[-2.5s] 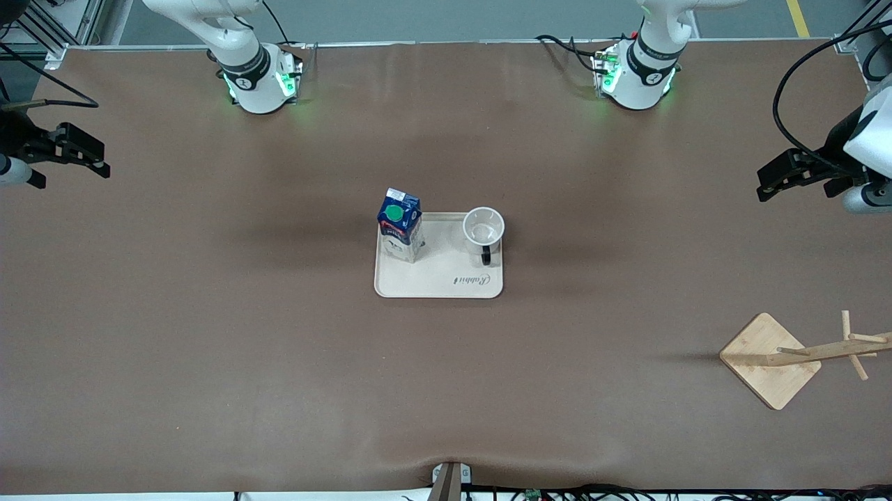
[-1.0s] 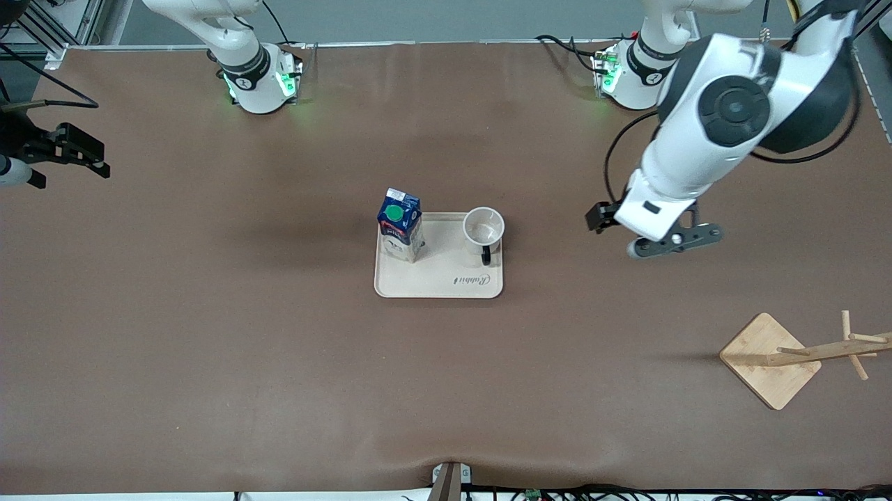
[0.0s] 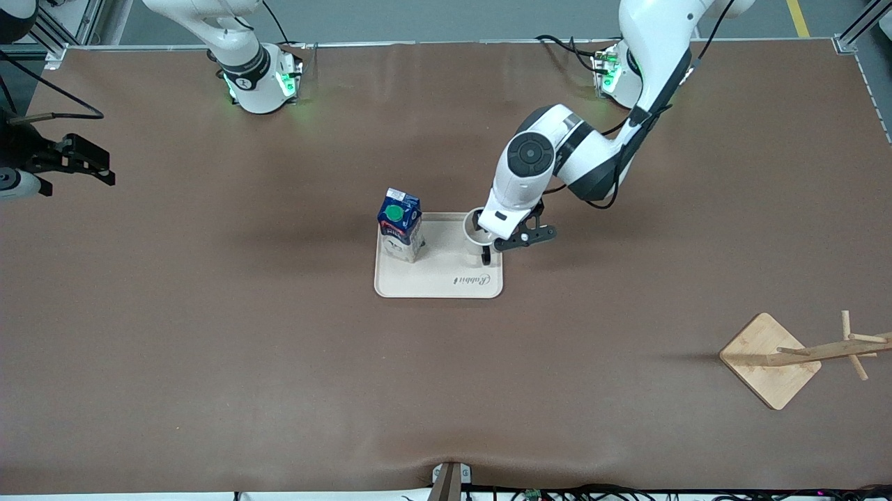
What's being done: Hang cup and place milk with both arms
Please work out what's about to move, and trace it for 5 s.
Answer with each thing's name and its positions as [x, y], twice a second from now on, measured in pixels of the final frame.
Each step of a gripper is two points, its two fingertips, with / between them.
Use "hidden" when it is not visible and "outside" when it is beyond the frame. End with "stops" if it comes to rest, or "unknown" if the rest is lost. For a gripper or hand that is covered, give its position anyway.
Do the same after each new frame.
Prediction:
white smiley mug: [484, 231] [482, 233] [481, 236] [583, 264] [686, 293] [756, 296] [820, 297] [837, 302] [837, 318] [832, 338] [834, 335]
robot's left gripper: [486, 226]/[521, 218] [490, 218]/[500, 216] [498, 227]/[500, 226] [572, 250]/[575, 249] [699, 278]/[702, 276] [798, 282]/[801, 281] [842, 280]/[845, 279] [860, 283]/[862, 282] [858, 291]/[860, 289] [861, 304]/[878, 289] [852, 287]/[891, 265]
robot's right gripper: [54, 190]/[112, 180] [56, 190]/[113, 180] [65, 212]/[119, 203] [90, 220]/[140, 208] [173, 215]/[220, 206] [266, 206]/[311, 208] [340, 186]/[383, 196] [370, 191]/[409, 204] [373, 198]/[411, 212] [376, 203]/[413, 218] [383, 206]/[410, 218]

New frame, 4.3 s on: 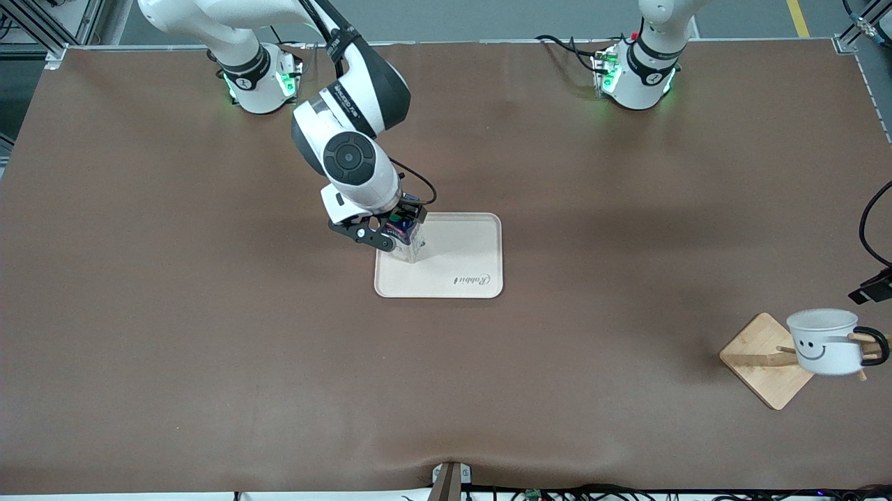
blue and white milk carton: [400, 225] [400, 225] [395, 223] [329, 226] [258, 242] [189, 258] [187, 256] [185, 250] stops
robot's left gripper: [856, 299]/[866, 290] [860, 298]/outside [842, 257]/[890, 240] [821, 216]/[876, 204] [795, 179]/[857, 169] [779, 154]/[840, 146] [761, 150]/[822, 144] [760, 156]/[819, 150] stops
robot's right gripper: [374, 201]/[412, 215] [382, 206]/[410, 218] [379, 200]/[405, 211] [303, 207]/[332, 217] [202, 238]/[233, 242] [153, 248]/[183, 250] [160, 244]/[188, 245] [149, 239]/[177, 241] [142, 238]/[183, 241] [129, 255]/[174, 257] [97, 265]/[150, 266]

